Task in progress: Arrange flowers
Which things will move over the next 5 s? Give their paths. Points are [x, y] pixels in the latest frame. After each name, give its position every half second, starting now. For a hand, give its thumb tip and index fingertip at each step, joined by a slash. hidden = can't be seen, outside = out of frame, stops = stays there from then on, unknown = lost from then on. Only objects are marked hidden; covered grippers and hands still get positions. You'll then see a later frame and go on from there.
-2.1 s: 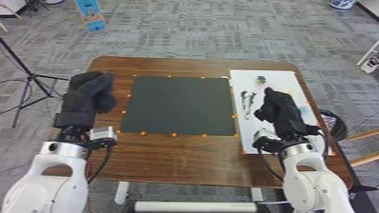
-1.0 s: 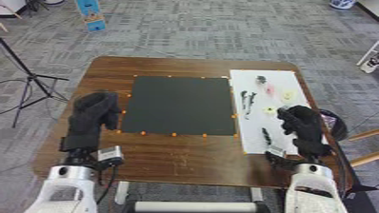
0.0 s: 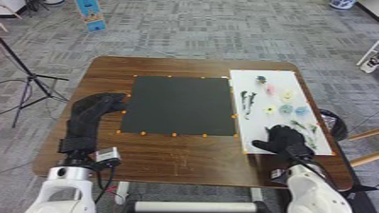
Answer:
green leafy sprig: [268, 140] [268, 140] [268, 140] [268, 141] [268, 141] [270, 138] [271, 134] [243, 121] [208, 106] [190, 110] [178, 117]
left hand: [126, 107]/[126, 95] [128, 108]/[129, 97] [129, 109]/[131, 98] [128, 108]/[130, 97] [127, 106]/[129, 95] [126, 106]/[128, 95] [125, 105]/[127, 95] [107, 101]/[108, 91] [86, 97]/[85, 87] [91, 105]/[89, 96] [101, 114]/[98, 105]
right hand: [253, 143]/[267, 128] [257, 143]/[273, 127] [262, 143]/[279, 126] [261, 141]/[271, 123] [259, 138]/[266, 122] [262, 134]/[268, 119] [266, 126]/[271, 113] [236, 112]/[241, 97] [199, 96]/[204, 78] [177, 99]/[182, 81] [163, 104]/[167, 86]

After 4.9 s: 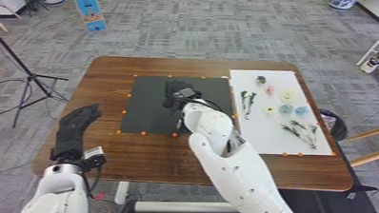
green leafy sprig: [179, 117] [175, 115] [156, 122] [155, 124] [155, 124] [153, 125] [152, 125] [152, 125] [152, 125] [151, 127] [149, 129]
left hand: [101, 114]/[98, 105] [102, 114]/[99, 105] [104, 112]/[101, 104] [96, 121]/[94, 112] [86, 126]/[83, 118] [83, 129]/[81, 120] [84, 129]/[81, 121] stops
right hand: [163, 105]/[167, 87] [162, 100]/[168, 83] [144, 107]/[153, 88] [143, 109]/[149, 89] [139, 115]/[148, 95] [140, 127]/[150, 107] [136, 127]/[146, 109] [134, 122]/[147, 105] [140, 127]/[151, 108] [141, 132]/[152, 114] [134, 134]/[146, 116]

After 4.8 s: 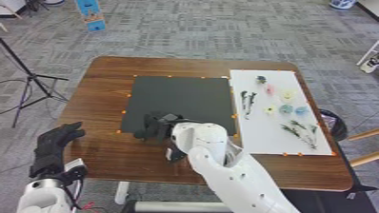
left hand: [85, 132]/[82, 123] [84, 130]/[81, 121] [84, 129]/[81, 120] [84, 129]/[81, 120] [84, 129]/[81, 121] [83, 129]/[80, 121] [82, 129]/[79, 120] [81, 127]/[78, 118] [80, 125]/[76, 117] stops
right hand: [134, 135]/[146, 117] [134, 134]/[147, 114] [126, 136]/[142, 118] [127, 135]/[143, 118] [128, 133]/[144, 118] [129, 134]/[144, 119] [129, 137]/[141, 120] [133, 136]/[143, 117] [133, 134]/[143, 115] [135, 128]/[142, 109] [127, 118]/[134, 100]

